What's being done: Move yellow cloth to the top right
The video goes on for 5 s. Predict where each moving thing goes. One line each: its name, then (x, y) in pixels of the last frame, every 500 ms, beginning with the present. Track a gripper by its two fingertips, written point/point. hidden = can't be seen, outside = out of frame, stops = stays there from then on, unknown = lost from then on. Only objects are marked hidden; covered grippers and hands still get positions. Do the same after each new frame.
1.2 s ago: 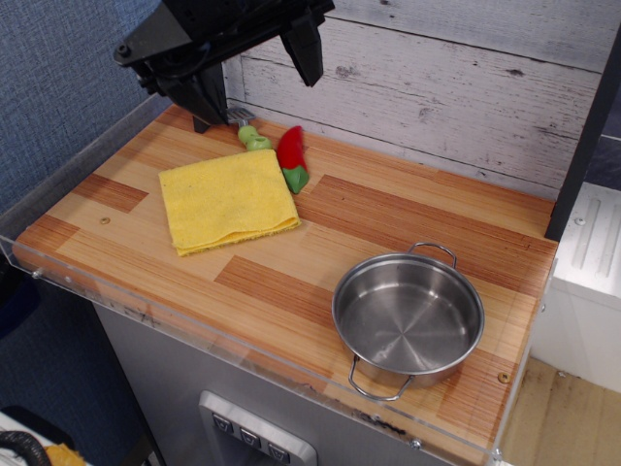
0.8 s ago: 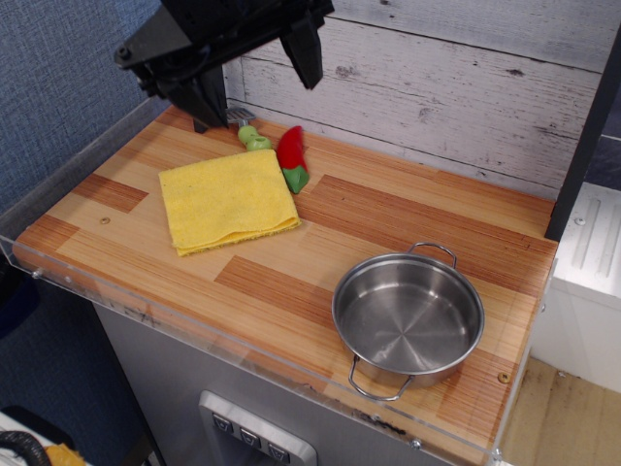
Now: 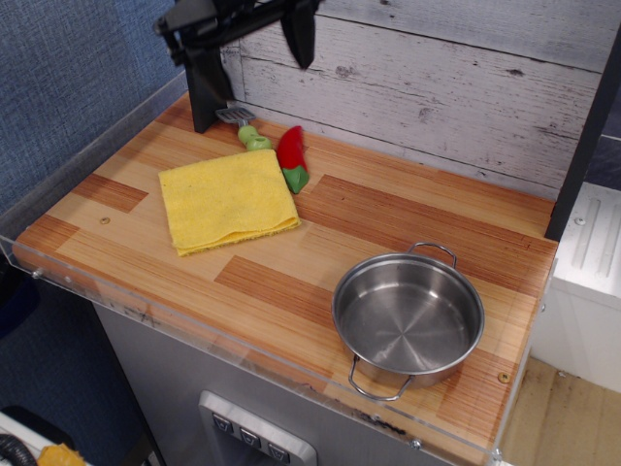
yellow cloth: (228, 201) (228, 201) (228, 201) (230, 201) (235, 204) (254, 215) (290, 226) (334, 223) (382, 211) (421, 206) (439, 210)
red toy chili pepper: (293, 158) (293, 158) (293, 158) (295, 159) (296, 159) (301, 158) stops
black robot gripper: (223, 102)/(305, 68) (200, 137)/(273, 116) (188, 178)/(256, 161) (201, 206)/(264, 189) (222, 221)/(281, 202) (241, 233)/(301, 213) (277, 245)/(338, 224) (321, 245)/(384, 226) (370, 233)/(432, 215) (408, 227)/(470, 210) (430, 212)/(495, 193)

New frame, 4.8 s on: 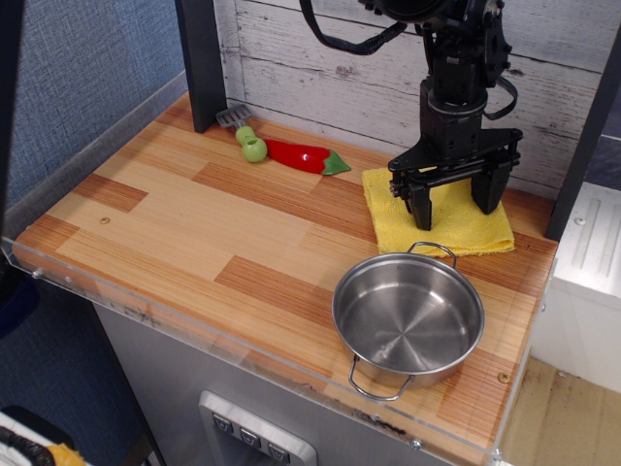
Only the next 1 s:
black robot gripper: (424, 230)/(487, 214) (439, 186)/(507, 163) (431, 101)/(503, 65)

